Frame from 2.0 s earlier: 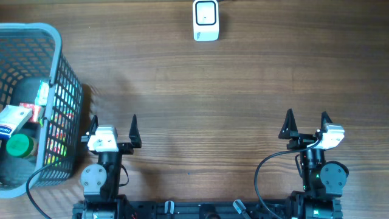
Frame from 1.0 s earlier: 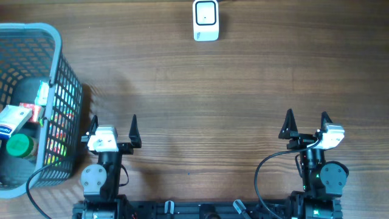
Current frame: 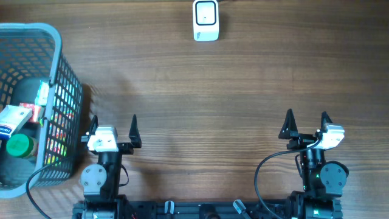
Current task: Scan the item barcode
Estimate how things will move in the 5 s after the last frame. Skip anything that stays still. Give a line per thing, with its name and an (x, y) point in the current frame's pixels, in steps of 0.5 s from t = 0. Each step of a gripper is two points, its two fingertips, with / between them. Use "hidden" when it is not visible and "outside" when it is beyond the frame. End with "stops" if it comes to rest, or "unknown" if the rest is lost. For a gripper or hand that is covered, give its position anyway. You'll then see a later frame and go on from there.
robot's left gripper: (99, 116)/(132, 116) (99, 117)/(132, 116) (99, 117)/(132, 116) (107, 115)/(140, 118) (107, 112)/(143, 121) (107, 97)/(142, 103) (49, 79)/(93, 66) outside (12, 170)/(4, 135) (25, 165)/(20, 136) (28, 164)/(25, 139)

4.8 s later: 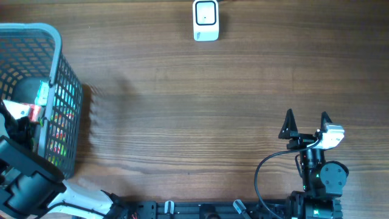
green-lidded jar: hidden hidden hidden hidden (105, 61) hidden hidden (188, 112) stops
robot's left gripper: (31, 166)/(28, 138) (27, 163)/(23, 138) (33, 160)/(30, 144) outside (96, 70)/(105, 50) (171, 109)/(184, 95) (187, 126)/(192, 103) (173, 97)/(194, 70) (30, 95)/(35, 51) (27, 145)/(25, 112) (60, 150)/(61, 137)

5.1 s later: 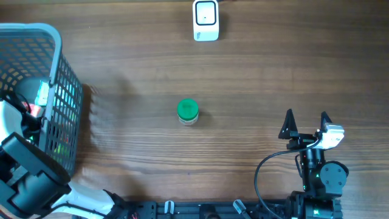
green Haribo candy bag: (55, 136) (10, 81) (162, 56) (235, 91) (243, 108) stops
teal wipes pack: (46, 95) (46, 95) (46, 95) (46, 95) (46, 95) (46, 95) (47, 95) (48, 96) (50, 97) (47, 84) (98, 59)
white Hansaplast box: hidden (13, 123) (13, 123) (13, 123) (13, 123) (13, 123) (13, 123) hidden hidden (15, 132) (15, 132)
small red-and-white packet: (31, 113) (31, 113) (31, 113) (31, 113) (31, 113) (31, 113) (31, 113) (32, 115) (32, 117) (32, 120) (32, 120)
robot's left gripper: (61, 144)/(61, 144) outside (157, 52)/(157, 52) (238, 90)/(238, 90) (220, 94)/(250, 87) (33, 71)/(49, 31) (29, 110)/(34, 77) (53, 111)/(58, 83) (59, 104)/(62, 96) (17, 80)/(18, 76) (107, 58)/(110, 56)

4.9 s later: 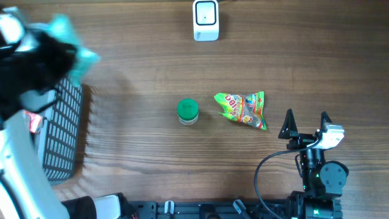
teal wipes pack: (73, 50) (196, 94) (207, 112) (214, 130) (209, 133) (206, 135) stops
robot's left gripper: (77, 54)/(80, 51) (196, 96)/(197, 96) (218, 105)/(218, 105) (213, 131)/(215, 130) (185, 90)/(220, 77) outside outside/(25, 104) outside/(29, 130) outside/(35, 136) outside/(24, 139) (21, 128)/(25, 128)

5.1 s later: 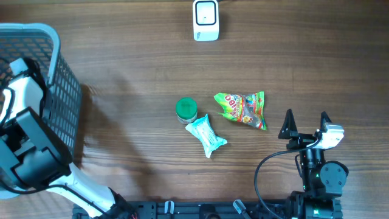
small red-and-white packet: hidden hidden (37, 114) (37, 114) (37, 114) hidden hidden hidden hidden (129, 109) hidden
robot's left gripper: (25, 125)/(27, 125) (10, 84)/(13, 83) (145, 79)/(146, 80) (145, 105)/(147, 105) (134, 93)/(165, 97) (13, 83)/(42, 50) (27, 126)/(35, 102) (46, 125)/(47, 120) (13, 103)/(13, 103) (141, 122)/(141, 122) (174, 148)/(181, 144)

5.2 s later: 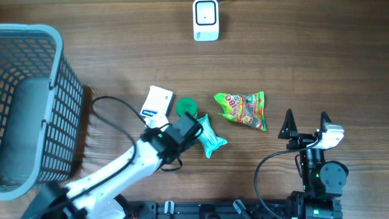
small red-and-white packet: hidden hidden hidden hidden hidden hidden (125, 23) (162, 17) (190, 15) (196, 10) (213, 22)
robot's left gripper: (163, 152)/(188, 136) (142, 149)/(169, 134) (146, 150)/(170, 137) (149, 144)/(167, 133) (140, 109)/(153, 101) (111, 42)/(132, 35) (103, 18)/(128, 13) (161, 47)/(175, 47) (199, 19)/(198, 12) (204, 10)/(202, 5) (220, 20)/(218, 15)

